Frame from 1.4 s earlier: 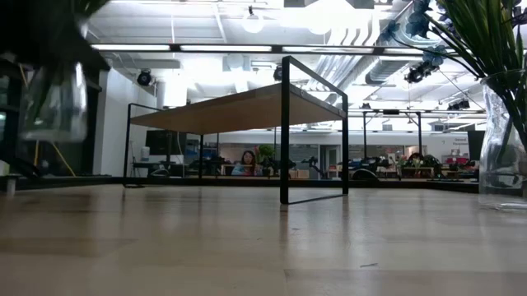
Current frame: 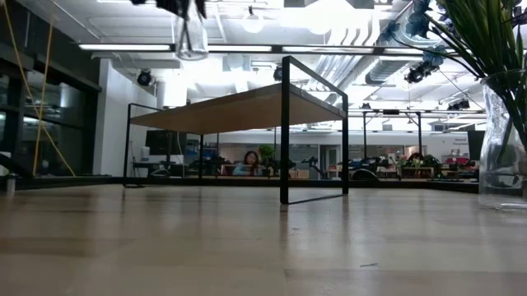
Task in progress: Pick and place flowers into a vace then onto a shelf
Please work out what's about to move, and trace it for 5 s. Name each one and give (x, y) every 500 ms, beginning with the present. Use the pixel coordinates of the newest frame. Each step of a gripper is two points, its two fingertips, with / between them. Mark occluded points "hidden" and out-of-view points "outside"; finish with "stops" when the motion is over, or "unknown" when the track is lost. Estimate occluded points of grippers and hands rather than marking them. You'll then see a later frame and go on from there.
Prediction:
glass vase with red flowers: (191, 23) (192, 36) (194, 48) (194, 54) stops
robot's left gripper: (192, 12)/(210, 9) (215, 49)/(231, 48) (197, 75)/(214, 75) (192, 80)/(208, 80) (187, 85)/(215, 85) (186, 75)/(215, 76) (183, 70)/(213, 72) (165, 44)/(196, 33) outside outside outside
robot's right gripper: outside outside outside outside outside outside outside outside outside outside (511, 3)/(497, 31)

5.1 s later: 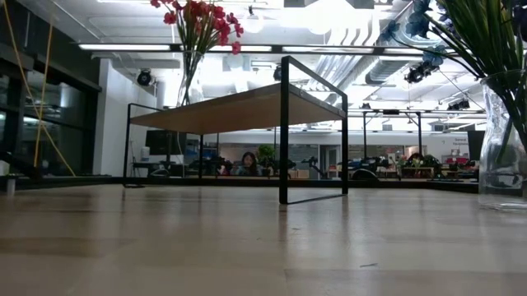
robot's right gripper: (519, 3)/(501, 31) outside outside outside outside outside outside outside outside outside outside

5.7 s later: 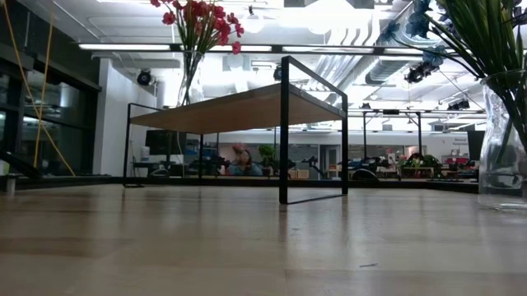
robot's right gripper: outside outside outside outside/(520, 14) outside outside outside outside outside outside outside/(525, 25)

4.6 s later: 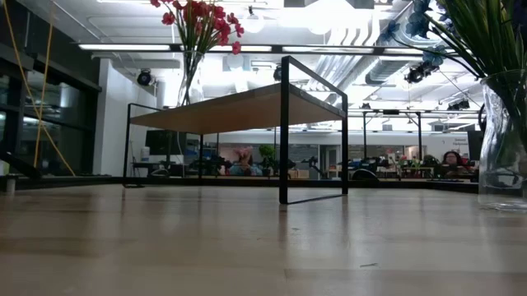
robot's right gripper: outside outside outside outside outside outside outside outside outside outside outside/(521, 122)

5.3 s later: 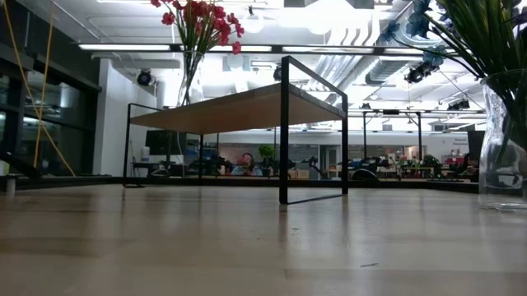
glass vase with blue flowers: (491, 92) (484, 93) (478, 94) (478, 93) (479, 93) (477, 93) (473, 93) (467, 94) (460, 94) (457, 91) (444, 72)
robot's right gripper: outside/(517, 132) (524, 104)/(494, 135) (507, 107)/(480, 135) (515, 102)/(481, 130) (513, 95)/(478, 124) (512, 87)/(475, 117) (497, 107)/(465, 128) (481, 114)/(456, 131) (468, 108)/(445, 125) (462, 111)/(443, 124) (452, 95)/(437, 108)

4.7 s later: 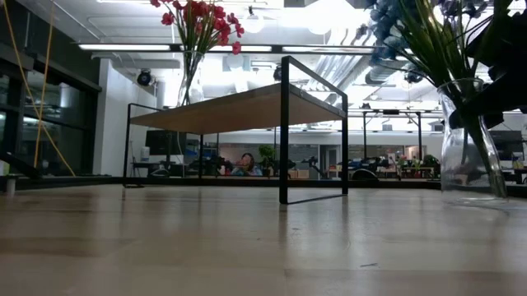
glass vase with blue flowers: (455, 90) (437, 60) (388, 39) (331, 21) (311, 26) (292, 31) (279, 35) stops
robot's right gripper: (459, 112)/(444, 122) (441, 64)/(427, 79) outside/(398, 15) outside (283, 4)/(281, 16) (273, 21)/(271, 32) (275, 27)/(272, 37) (272, 40)/(270, 50) (274, 45)/(272, 57) (297, 30)/(293, 43) (340, 8)/(334, 26)

